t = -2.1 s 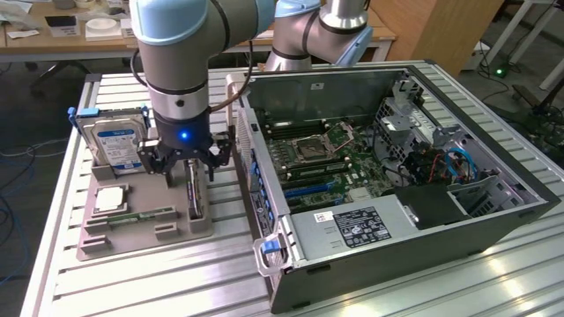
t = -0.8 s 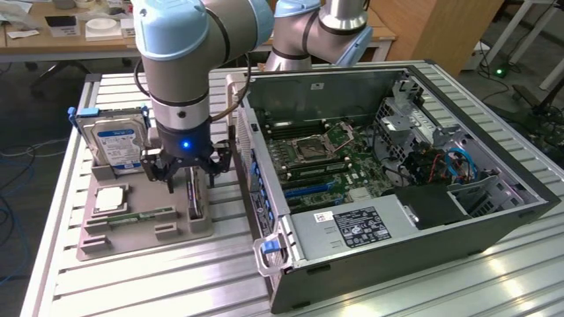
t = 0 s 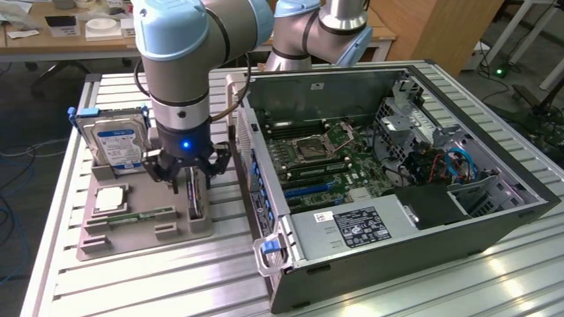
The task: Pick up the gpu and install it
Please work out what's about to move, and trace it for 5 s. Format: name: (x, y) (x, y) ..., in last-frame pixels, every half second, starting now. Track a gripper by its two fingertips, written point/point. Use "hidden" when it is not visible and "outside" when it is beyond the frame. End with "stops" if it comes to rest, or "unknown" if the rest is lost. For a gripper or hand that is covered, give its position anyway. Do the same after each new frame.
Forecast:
gripper: (208, 186)/(175, 190) (203, 188)/(180, 190) (201, 188)/(182, 190) (201, 188)/(182, 191) (201, 189)/(182, 191) (199, 190)/(185, 192) stops

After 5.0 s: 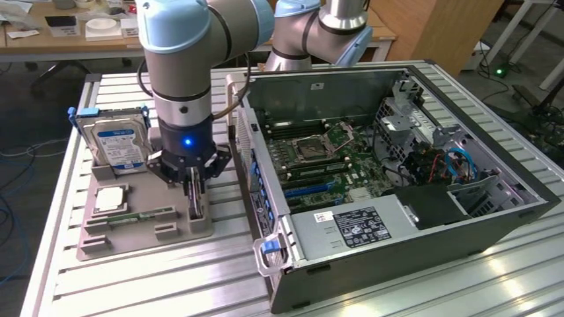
graphics card: (193, 187) (193, 187) (193, 187) (193, 187) (193, 187) (192, 185) (192, 181) (191, 174) (189, 168) (188, 159) (186, 148)
gripper: (201, 191)/(187, 193) (201, 190)/(187, 192) (201, 189)/(186, 191) (201, 188)/(187, 190) (199, 189)/(189, 190) (199, 189)/(189, 190) (198, 183)/(187, 185) (197, 178)/(186, 179) (196, 171)/(185, 172) (195, 164)/(183, 165) (193, 155)/(181, 156)

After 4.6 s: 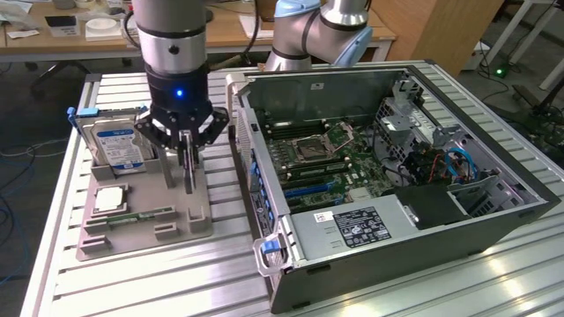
graphics card: (188, 157) (186, 146) (183, 135) (181, 123) (180, 110) (178, 98) (177, 95) (177, 95) (177, 94) (178, 92) (178, 90)
gripper: (194, 162)/(183, 163) (193, 153)/(181, 154) (191, 143)/(179, 144) (190, 132)/(177, 133) (188, 121)/(175, 122) (186, 109)/(172, 109) (186, 106)/(172, 107) (186, 106)/(172, 107) (186, 106)/(172, 107) (185, 102)/(171, 102) (185, 99)/(170, 100)

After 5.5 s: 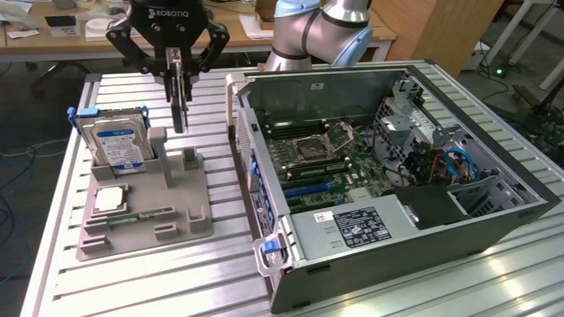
graphics card: (178, 87) (184, 86) (190, 85) (195, 85) (200, 85) (205, 85) (210, 85) (216, 85) (221, 85) (226, 85) (231, 85)
gripper: (186, 99)/(172, 100) (193, 99)/(179, 99) (198, 98)/(184, 99) (202, 98)/(188, 98) (207, 98)/(193, 98) (211, 97)/(198, 98) (216, 97)/(202, 98) (221, 97)/(207, 97) (225, 97)/(211, 97) (229, 96)/(215, 97) (234, 96)/(221, 96)

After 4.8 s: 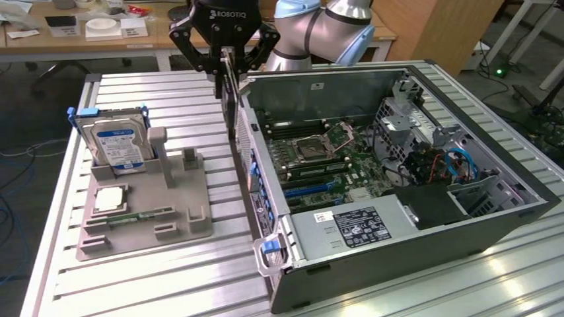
graphics card: (229, 85) (234, 85) (240, 85) (245, 85) (252, 85) (258, 85) (264, 85) (267, 85) (271, 85) (275, 85) (281, 85)
gripper: (232, 96)/(219, 96) (237, 96)/(224, 96) (242, 95)/(229, 96) (247, 95)/(234, 95) (253, 94)/(240, 95) (258, 94)/(246, 94) (264, 93)/(252, 94) (268, 93)/(256, 94) (271, 93)/(259, 94) (275, 93)/(263, 94) (280, 93)/(269, 94)

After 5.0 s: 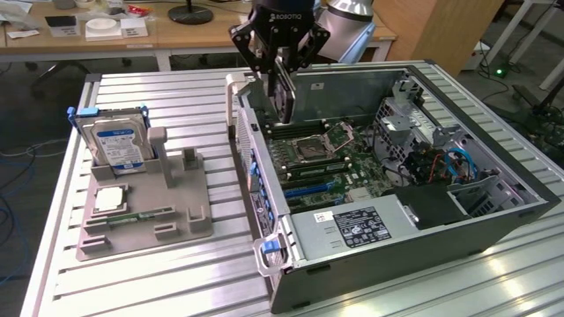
graphics card: (281, 85) (288, 85) (294, 85) (299, 85) (305, 85) (311, 85) (318, 85) (324, 85) (330, 85) (337, 85) (344, 85)
gripper: (280, 93)/(269, 94) (287, 93)/(275, 94) (292, 92)/(281, 93) (297, 92)/(286, 93) (302, 92)/(291, 93) (308, 91)/(296, 92) (313, 91)/(302, 92) (318, 90)/(307, 92) (324, 90)/(313, 91) (330, 90)/(320, 91) (337, 89)/(326, 90)

